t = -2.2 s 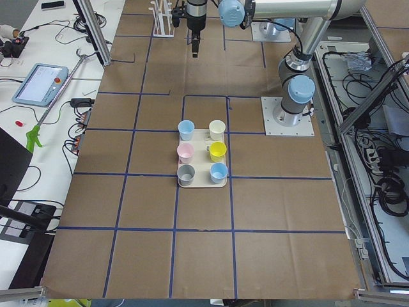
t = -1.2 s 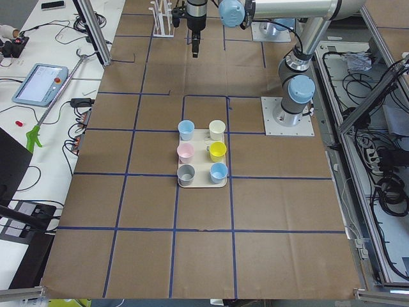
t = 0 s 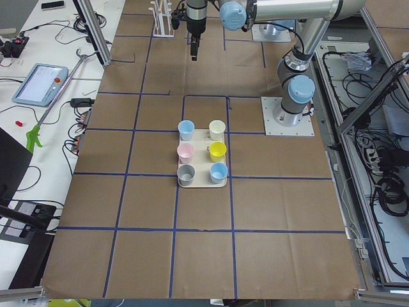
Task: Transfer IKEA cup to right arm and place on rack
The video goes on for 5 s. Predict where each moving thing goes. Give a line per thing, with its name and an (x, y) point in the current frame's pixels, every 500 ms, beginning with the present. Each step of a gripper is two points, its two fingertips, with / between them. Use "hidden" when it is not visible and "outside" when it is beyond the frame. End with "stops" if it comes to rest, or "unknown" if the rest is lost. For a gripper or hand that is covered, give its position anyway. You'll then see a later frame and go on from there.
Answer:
light blue cup: (186, 130) (186, 130) (186, 130) (186, 130) (186, 130) (186, 130) (186, 130) (185, 131) (185, 132) (183, 122) (180, 91)
robot's left gripper: (194, 61)/(197, 48) (192, 82)/(194, 67) (194, 99)/(196, 83) (194, 108)/(196, 92) (190, 121)/(192, 106) (189, 129)/(190, 114) (187, 132)/(189, 117) (186, 132)/(188, 120) (186, 126)/(186, 126) (184, 116)/(184, 115) (181, 83)/(181, 83)
robot's right gripper: outside outside outside outside outside outside outside (200, 0)/outside (200, 0)/outside (198, 0)/outside (190, 2)/outside

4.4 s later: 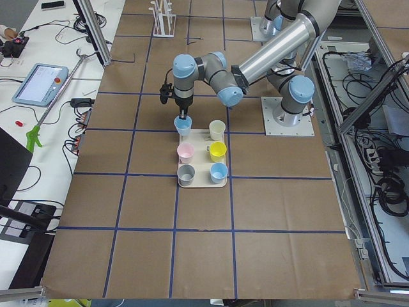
light blue cup: (183, 125) (181, 95) (178, 65) (171, 45) (164, 26) (169, 24) (177, 22) (182, 20) stops
robot's left gripper: (184, 118)/(184, 118) (181, 87)/(181, 87) (180, 58)/(180, 58) (174, 35)/(174, 34) (167, 21)/(167, 21) (172, 19)/(173, 18) (185, 18)/(185, 18) (190, 15)/(190, 15) stops
robot's right gripper: (199, 0)/outside (191, 2)/outside outside outside outside/(189, 1) outside/(192, 4) outside/(190, 9) outside/(189, 14) (182, 4)/(192, 18) stops

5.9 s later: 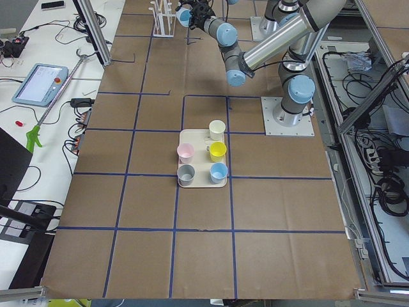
light blue cup: (184, 17) (184, 17) (182, 15) (179, 11) hidden hidden hidden hidden (147, 0) (148, 3) (150, 8)
robot's left gripper: (191, 13)/(192, 13) (191, 13)/(192, 13) (187, 18)/(197, 6) (181, 24)/(193, 9) (168, 35)/(177, 17) (159, 52)/(161, 33) (172, 65)/(170, 49) (185, 60)/(184, 46) (191, 57)/(192, 44) (200, 74)/(201, 61) (219, 100)/(219, 84)
robot's right gripper: (177, 12)/(186, 24) (177, 13)/(185, 24) (177, 13)/(185, 23) (173, 10)/(181, 20) outside/(168, 6) outside outside outside outside (143, 0)/outside (146, 5)/(148, 1)

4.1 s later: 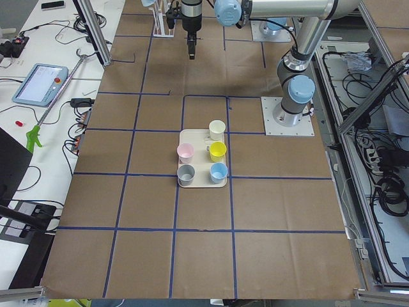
light blue cup: (147, 0) (149, 5) (151, 10) (153, 14) stops
cream cup: (217, 130) (217, 130) (217, 130) (217, 130) (217, 130) (217, 130) (215, 131) (211, 127) (195, 99) (178, 72) (165, 41)
robot's left gripper: (192, 59)/(193, 46) (206, 82)/(206, 68) (221, 104)/(221, 88) (219, 115)/(219, 100) (219, 125)/(219, 110) (218, 130)/(218, 115) (217, 129)/(217, 120) (213, 125)/(213, 125) (202, 109)/(203, 109) (182, 76)/(182, 75) (168, 33)/(168, 32)
robot's right gripper: outside (144, 2)/outside (146, 5)/(148, 1) (146, 4)/outside outside outside outside outside outside outside outside/(184, 2)

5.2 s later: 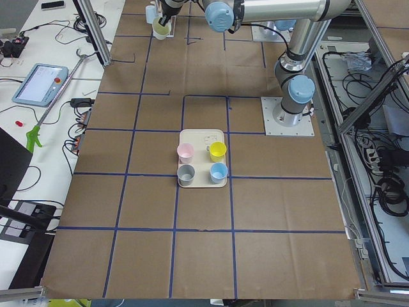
cream cup: (161, 28) (159, 15) (166, 18) (170, 21) (171, 20) (172, 20) stops
robot's left gripper: (166, 22)/(166, 22) (164, 8)/(165, 8) (173, 16)/(174, 15) (176, 22)/(176, 22) (179, 19)/(179, 19) (180, 17)/(180, 17) stops
robot's right gripper: outside/(184, 2) outside/(184, 3) outside/(184, 6) outside/(185, 8) outside/(188, 13) (180, 2)/(190, 17) (178, 6)/(189, 20) (171, 10)/(182, 23) (167, 12)/(179, 26) (166, 14)/(178, 27) (166, 16)/(176, 26)

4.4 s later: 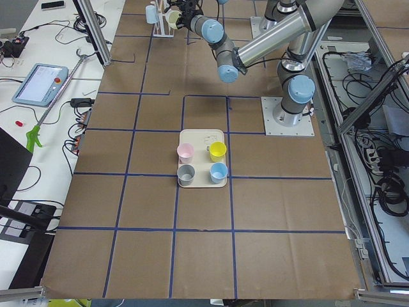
cream cup: (174, 19) (174, 19) (174, 18) (174, 18) (165, 9) (158, 3) hidden hidden hidden hidden hidden
robot's left gripper: (181, 16)/(181, 16) (181, 16)/(181, 16) (178, 16)/(182, 14) (173, 21)/(187, 10) (166, 27)/(180, 15) (154, 43)/(162, 27) (167, 55)/(169, 41) (190, 58)/(189, 45) (194, 56)/(193, 43) stops
robot's right gripper: (166, 14)/(178, 27) (166, 16)/(176, 26) (166, 16)/(175, 25) (166, 15)/(175, 25) (162, 11)/(171, 22) outside/(154, 2) outside outside outside outside outside

